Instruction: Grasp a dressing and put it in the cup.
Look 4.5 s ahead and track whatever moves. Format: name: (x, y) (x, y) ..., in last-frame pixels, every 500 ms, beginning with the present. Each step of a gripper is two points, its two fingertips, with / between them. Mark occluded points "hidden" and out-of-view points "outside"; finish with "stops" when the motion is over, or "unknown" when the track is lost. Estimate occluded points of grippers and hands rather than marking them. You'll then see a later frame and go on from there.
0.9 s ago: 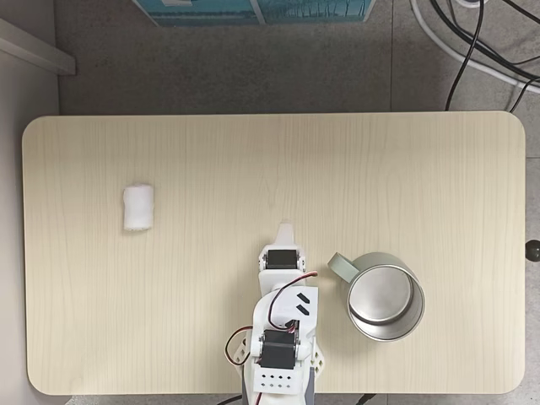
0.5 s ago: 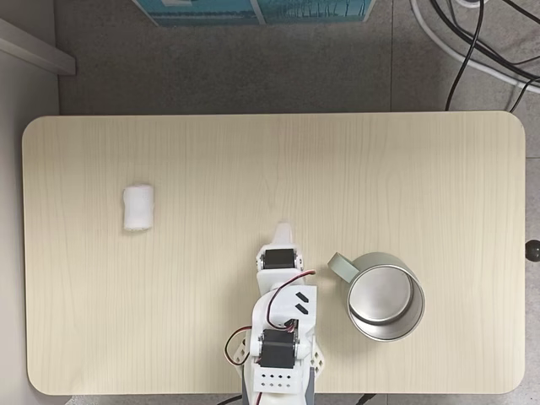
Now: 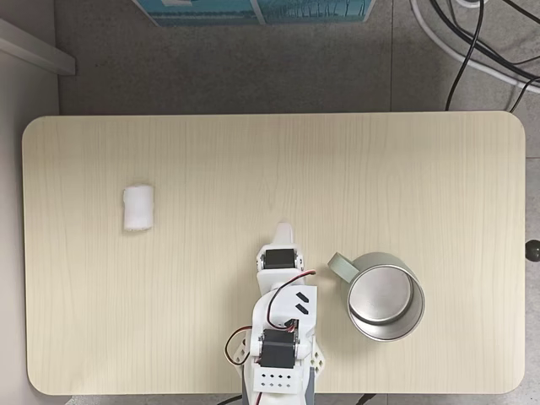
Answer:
white gauze roll: (138, 208) (138, 208) (138, 208) (138, 208) (143, 208) (175, 210) (299, 231) (375, 301) (395, 311) (388, 304)
white robot gripper: (284, 221)/(284, 226) (211, 202)/(217, 216) (163, 194)/(166, 211) (156, 202)/(137, 214) (155, 204)/(130, 216) (181, 202)/(164, 217) (290, 215)/(288, 240) (368, 283)/(361, 309) (388, 291)/(379, 318) (394, 274)/(380, 317)

